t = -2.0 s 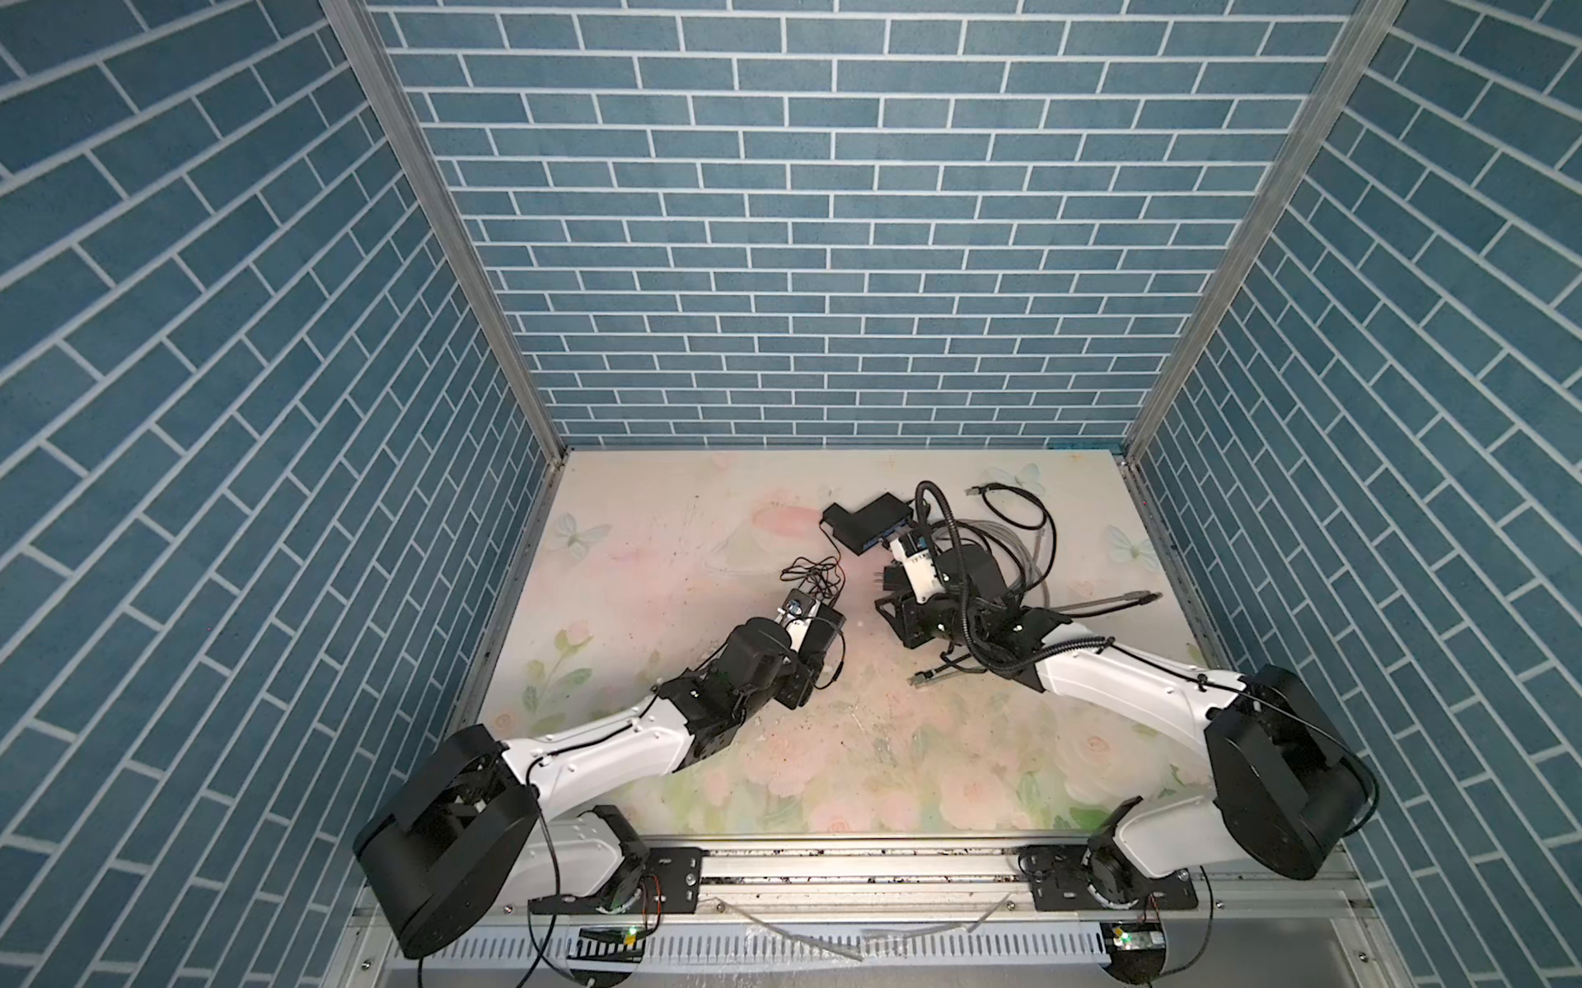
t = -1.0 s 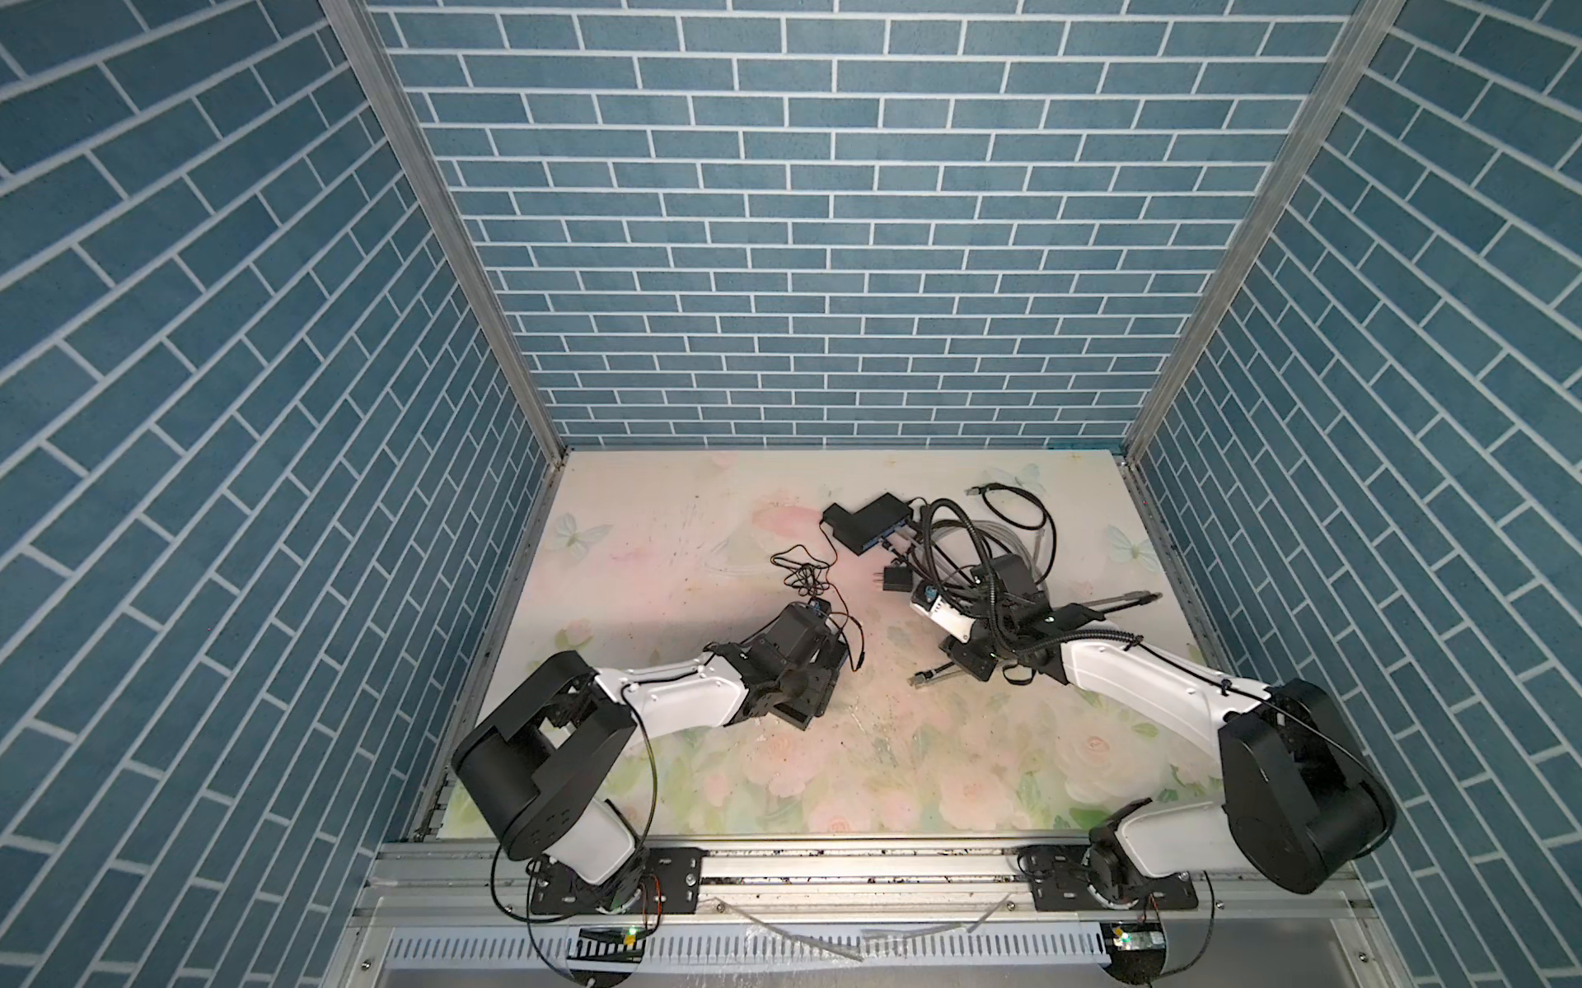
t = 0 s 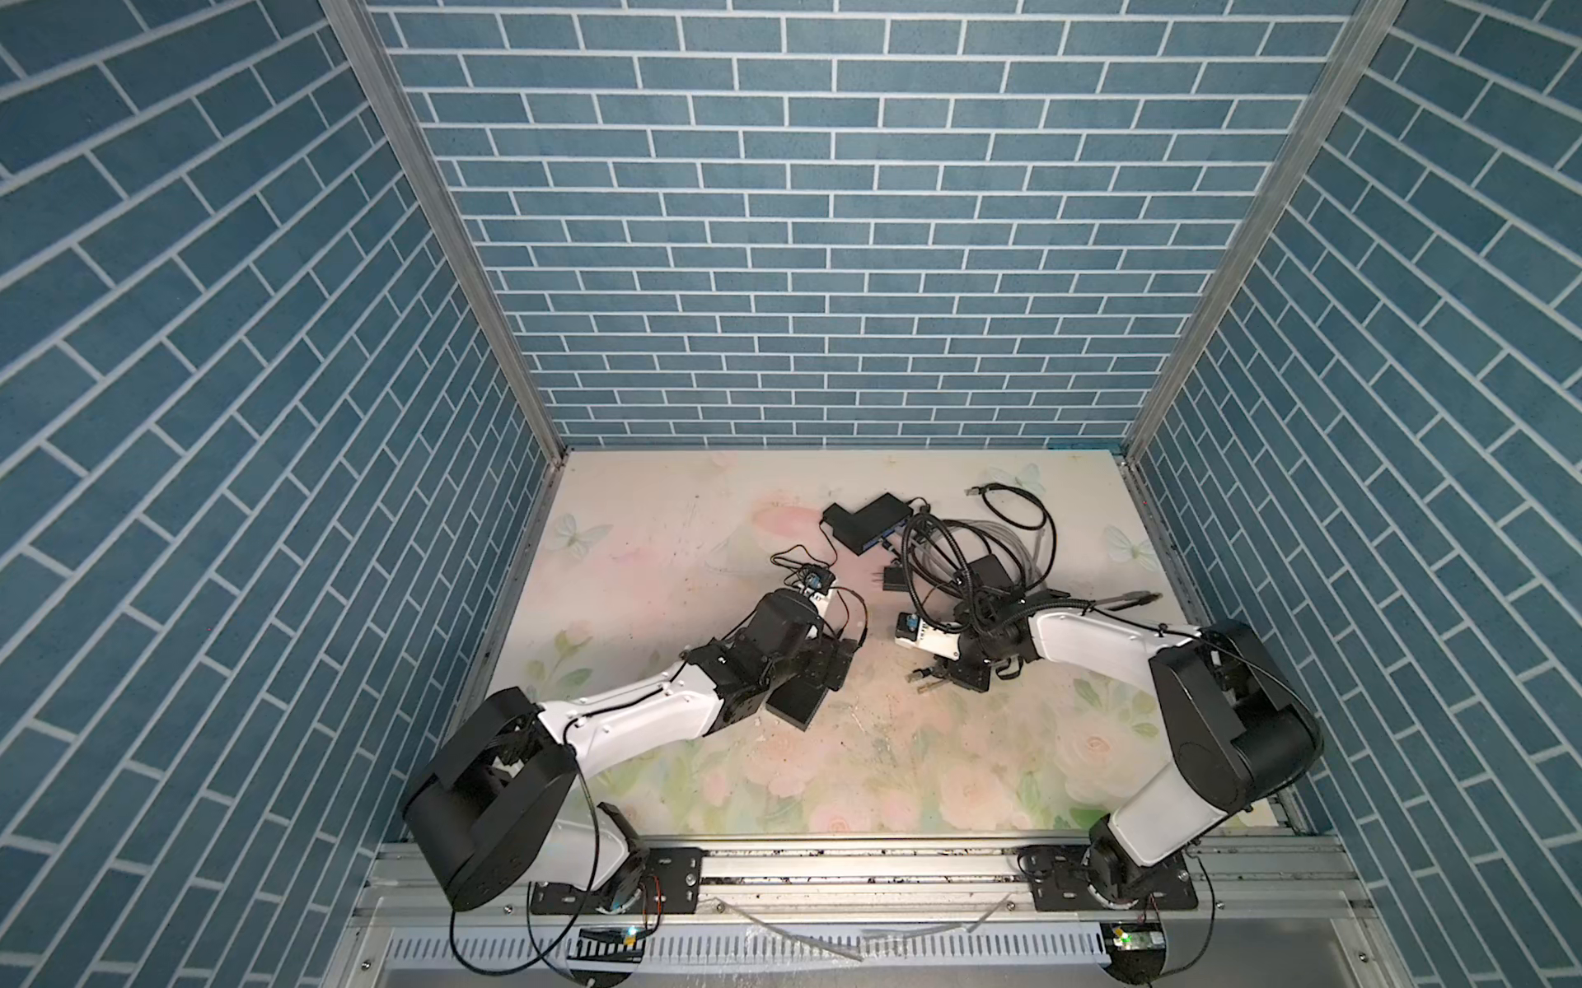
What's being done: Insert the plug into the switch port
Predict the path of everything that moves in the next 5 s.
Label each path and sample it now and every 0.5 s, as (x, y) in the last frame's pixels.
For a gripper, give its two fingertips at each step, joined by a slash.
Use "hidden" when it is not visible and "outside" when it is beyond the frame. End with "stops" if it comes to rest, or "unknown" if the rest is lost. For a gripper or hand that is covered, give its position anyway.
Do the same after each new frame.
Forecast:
robot's left gripper: (799, 616)/(853, 644) (799, 596)/(855, 627) (792, 607)/(847, 638) (789, 615)/(845, 642) (774, 624)/(829, 636) (801, 617)/(849, 634) (828, 618)/(864, 630) (859, 609)/(880, 616) (875, 611)/(884, 613) (878, 614)/(884, 616) (863, 626)/(868, 631)
robot's right gripper: (937, 675)/(939, 662) (935, 659)/(935, 659) (935, 669)/(936, 654) (927, 674)/(926, 658) (913, 670)/(912, 666) (896, 639)/(896, 634) (886, 614)/(888, 610) (887, 615)/(888, 610) (886, 615)/(887, 610) (891, 620)/(894, 612) (919, 617)/(925, 601)

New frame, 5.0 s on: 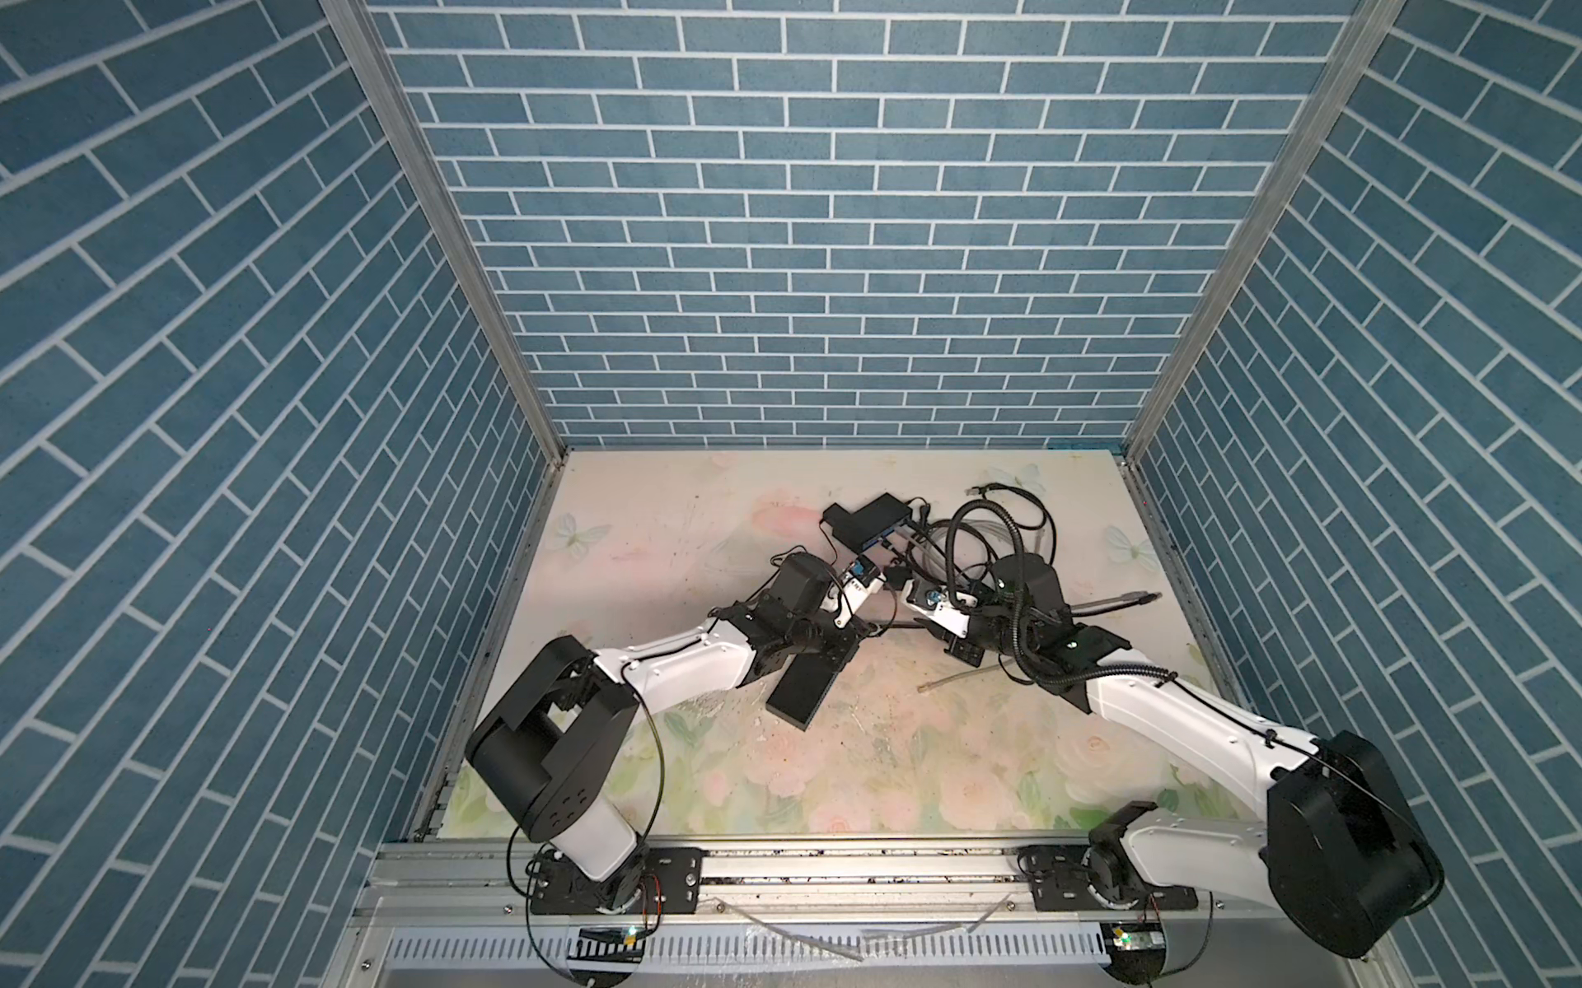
robot's left gripper: (863, 626)/(868, 631) (859, 638)/(863, 645) (862, 648)/(864, 656) (869, 646)/(871, 655) (872, 644)/(874, 652) (848, 628)/(864, 668) (809, 599)/(853, 645) (780, 646)/(829, 679) (778, 668)/(827, 698) (788, 672)/(823, 693) (791, 668)/(827, 689)
robot's right gripper: (919, 617)/(925, 601) (915, 634)/(919, 617) (899, 645)/(899, 627) (891, 647)/(889, 628) (878, 652)/(876, 644) (878, 643)/(878, 637) (887, 637)/(888, 632) (897, 653)/(899, 648) (896, 652)/(899, 648) (891, 662)/(893, 657) (881, 682)/(884, 678)

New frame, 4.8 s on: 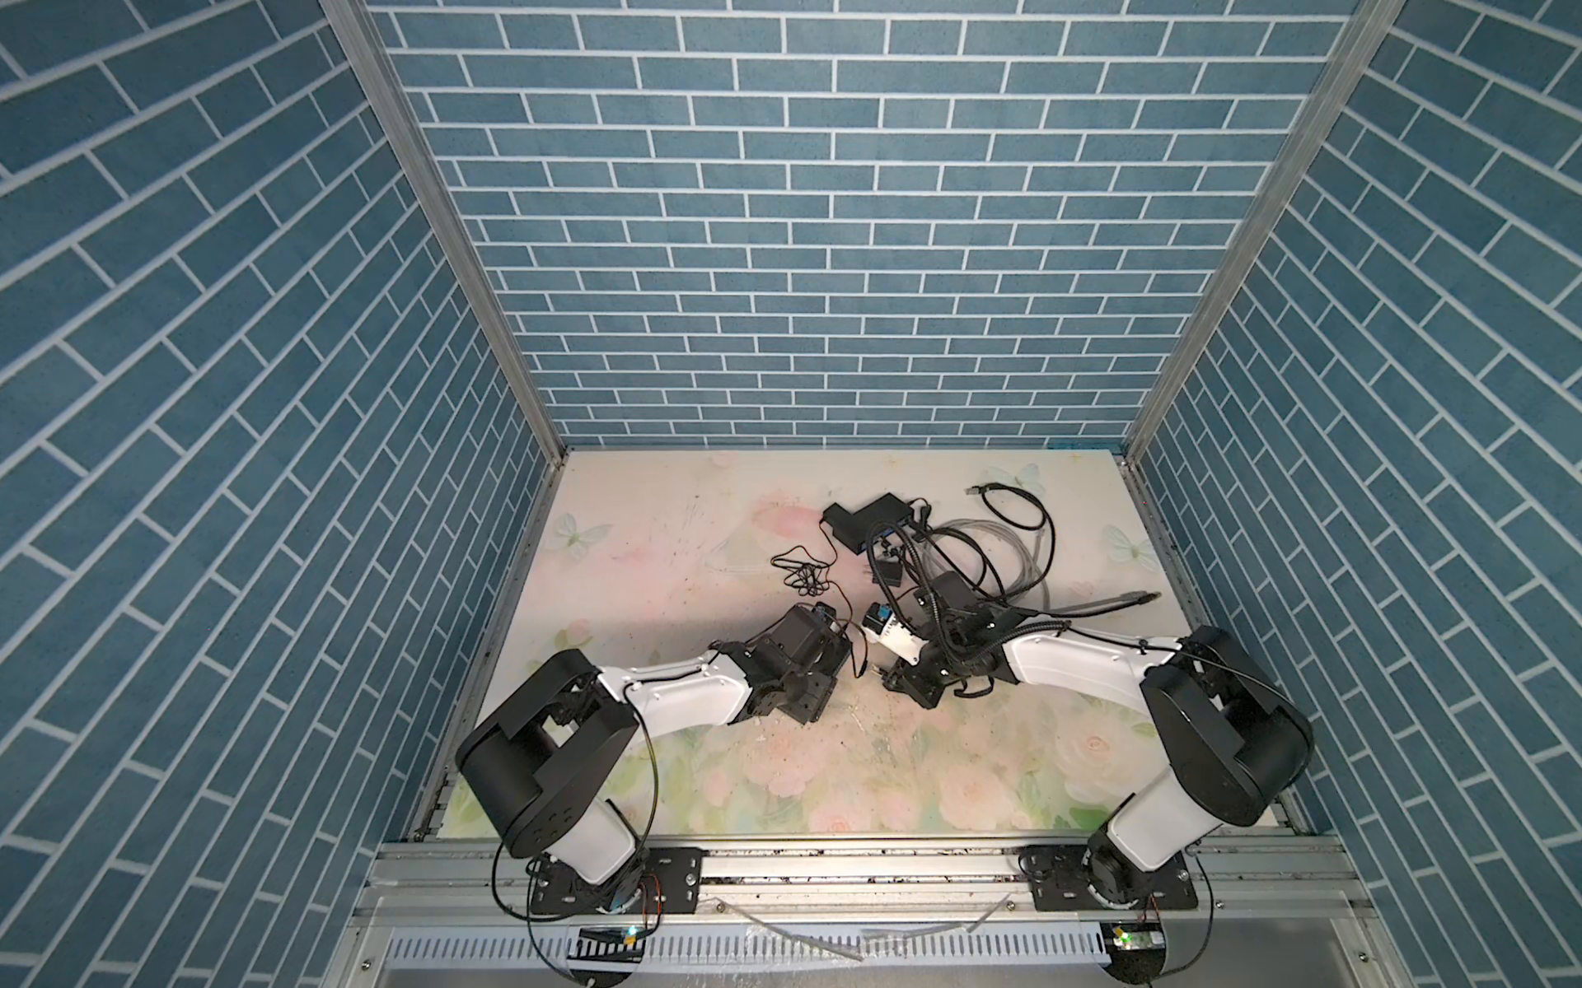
robot's left gripper: (790, 670)/(825, 691) (796, 664)/(832, 685) (797, 661)/(832, 684) (794, 662)/(829, 686) (798, 658)/(833, 680) (805, 656)/(841, 680) (806, 661)/(842, 684) (809, 665)/(845, 688) (815, 668)/(851, 689) (822, 664)/(858, 684) (823, 646)/(861, 665)
robot's right gripper: (887, 686)/(890, 681) (870, 673)/(872, 670) (867, 671)/(870, 667) (867, 667)/(870, 663) (867, 660)/(870, 656) (872, 658)/(875, 654) (871, 659)/(874, 655) (873, 664)/(876, 660) (874, 661)/(877, 657) (878, 655)/(880, 651) (885, 635)/(888, 631)

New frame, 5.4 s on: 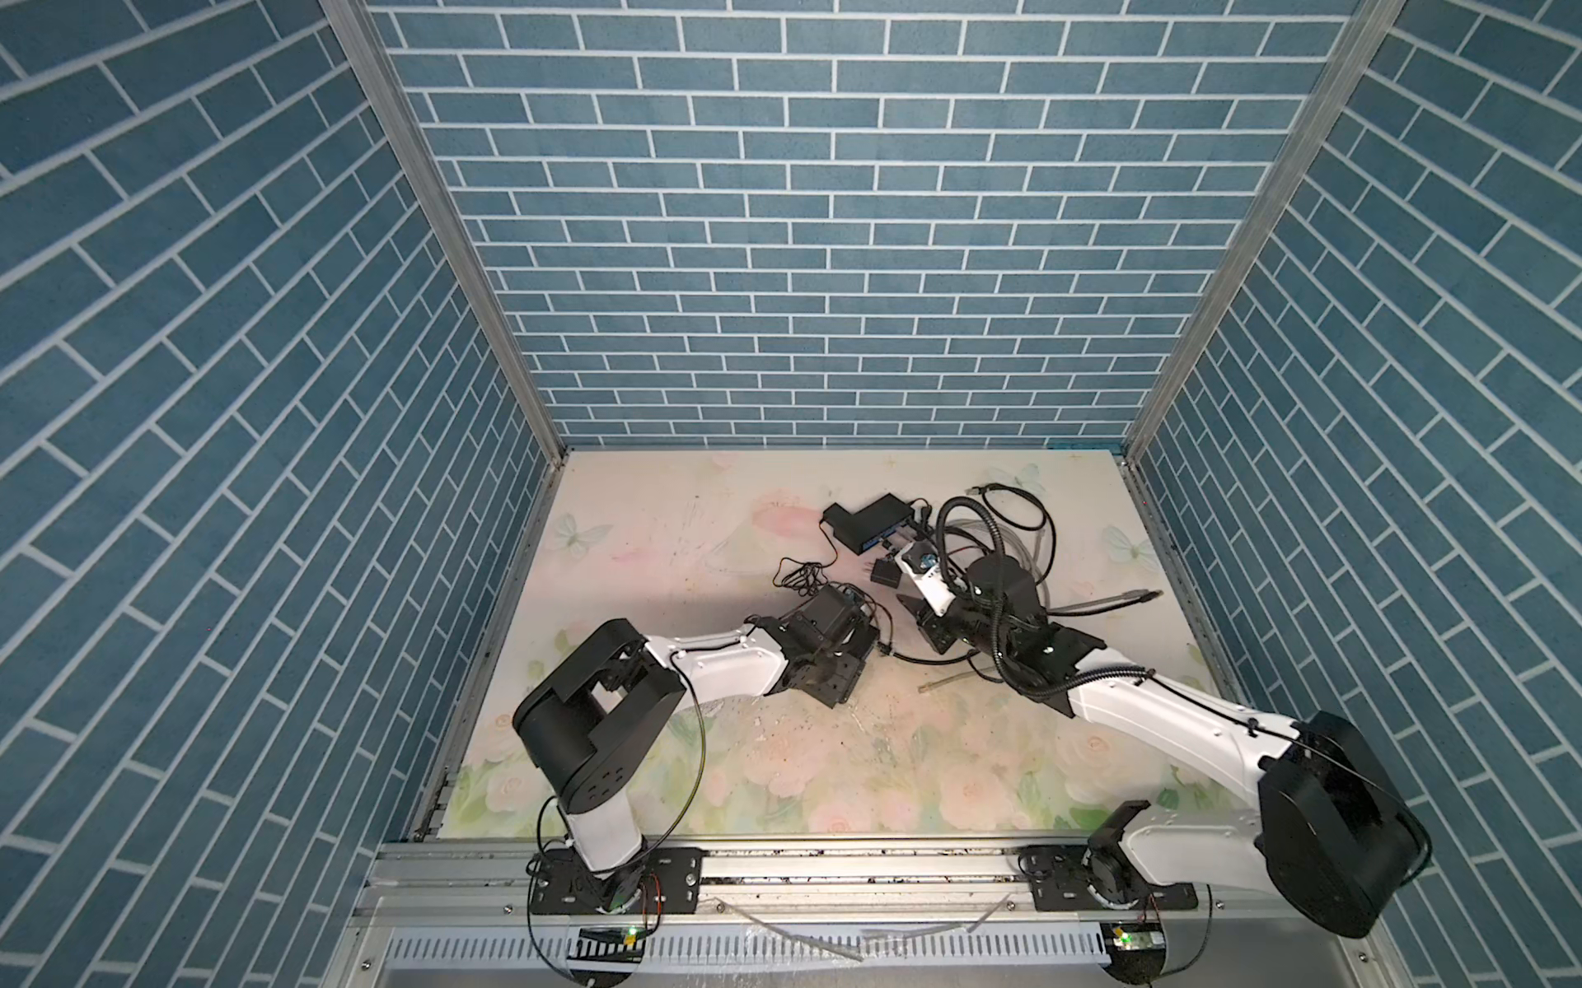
robot's left gripper: (817, 655)/(852, 675) (804, 636)/(853, 663) (806, 606)/(860, 633) (814, 600)/(868, 627) (828, 594)/(878, 631) (833, 595)/(882, 632) (829, 613)/(872, 657) (837, 618)/(868, 676) (859, 612)/(873, 673) (891, 632)/(891, 665) (898, 646)/(897, 662)
robot's right gripper: (901, 595)/(917, 579) (934, 647)/(944, 631) (952, 691)/(956, 672) (965, 695)/(968, 677) (971, 689)/(973, 672) (971, 678)/(972, 663) (969, 678)/(969, 667) (960, 670)/(960, 669) stops

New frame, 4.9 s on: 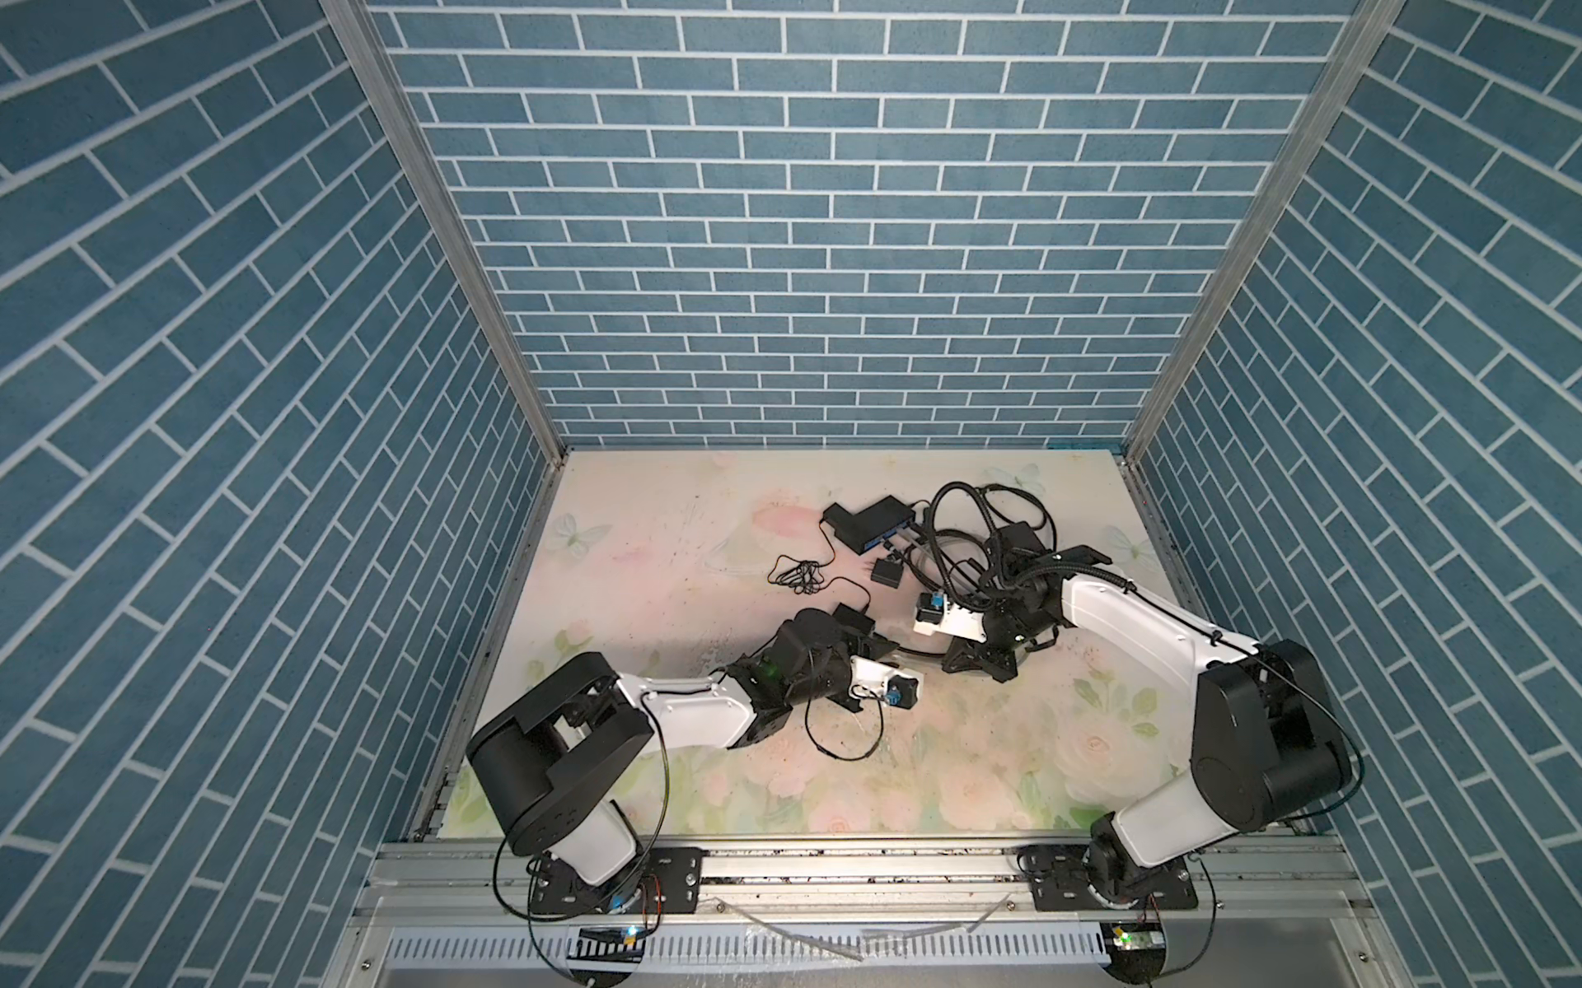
robot's left gripper: (897, 645)/(896, 664) (898, 653)/(897, 662) (902, 650)/(903, 659) (906, 662)/(906, 671) (903, 662)/(904, 672) (901, 635)/(903, 644) (901, 644)/(902, 653) (901, 648)/(903, 658) (881, 635)/(889, 668) (833, 621)/(856, 662) (807, 623)/(842, 649)
robot's right gripper: (948, 669)/(948, 669) (946, 665)/(946, 665) (939, 665)/(941, 648) (918, 653)/(919, 637) (916, 649)/(918, 633) (922, 670)/(924, 653) (918, 661)/(920, 645) (913, 654)/(914, 649) (908, 647)/(909, 646) (903, 661)/(904, 660) (887, 677)/(888, 676)

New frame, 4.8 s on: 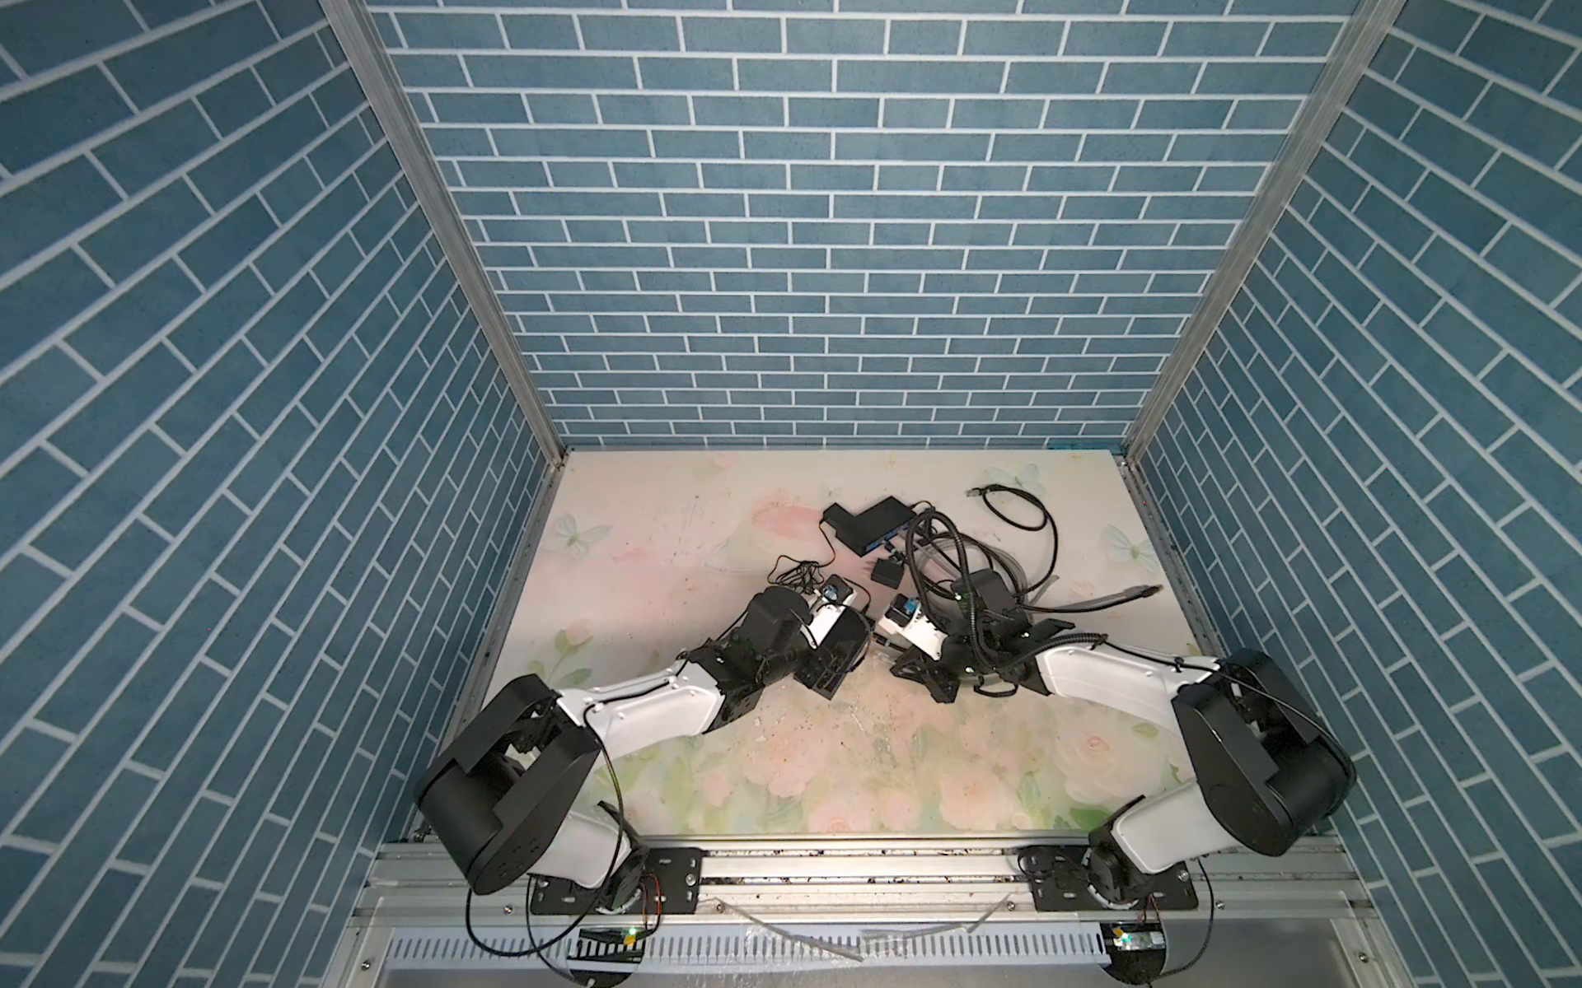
robot's left gripper: (818, 612)/(850, 644) (806, 629)/(842, 649) (814, 625)/(848, 641) (817, 633)/(850, 648) (817, 632)/(847, 645) (819, 633)/(848, 646) (821, 632)/(850, 644) (823, 627)/(850, 638) (821, 625)/(850, 633) (803, 607)/(854, 633) (800, 644)/(845, 685)

